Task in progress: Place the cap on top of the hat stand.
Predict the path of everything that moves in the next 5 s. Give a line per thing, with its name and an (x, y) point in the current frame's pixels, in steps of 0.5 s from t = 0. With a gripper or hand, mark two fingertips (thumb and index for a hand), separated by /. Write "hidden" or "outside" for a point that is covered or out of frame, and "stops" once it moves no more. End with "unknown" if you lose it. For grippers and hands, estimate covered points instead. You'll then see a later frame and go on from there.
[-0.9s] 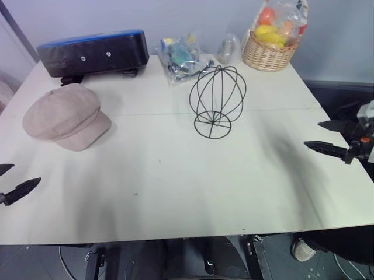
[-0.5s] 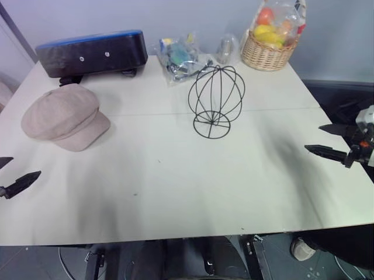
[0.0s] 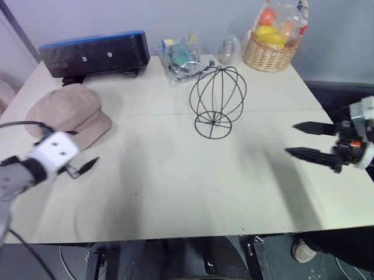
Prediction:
beige newsboy cap: (67, 116) (67, 116) (68, 116) (89, 106) (191, 61) (230, 77) (228, 100) (224, 100) (223, 100) (223, 100) (223, 96)
left gripper: (78, 132)/(99, 157) (96, 123)/(113, 146) (86, 116)/(99, 135) (96, 111)/(99, 116) (185, 75)/(184, 79) (220, 93)/(218, 96) (220, 108)/(224, 135) (180, 116)/(186, 146) (144, 117)/(148, 142) (136, 112)/(137, 134) (139, 110)/(140, 132)
right gripper: (293, 126)/(285, 149) (262, 118)/(259, 152) (261, 114)/(257, 149) (268, 110)/(259, 141) (295, 104)/(279, 129) (304, 103)/(283, 125) (297, 110)/(274, 130) (278, 128)/(256, 152) (240, 126)/(225, 152) (207, 123)/(203, 141) (203, 117)/(205, 129)
human hand: outside outside outside outside outside (356, 113)/(350, 111) (347, 115)/(341, 114) (349, 133)/(343, 131) (357, 140)/(352, 136) (358, 140)/(353, 136) (354, 139)/(349, 136)

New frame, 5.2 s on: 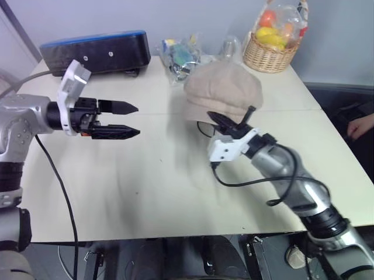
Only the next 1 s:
beige newsboy cap: (223, 93) (223, 96) (221, 102)
left gripper: (139, 110)/(141, 132) (140, 104)/(142, 127) (142, 99)/(144, 122)
right gripper: (207, 112)/(209, 122) (222, 118)/(222, 134) (234, 127)/(228, 150)

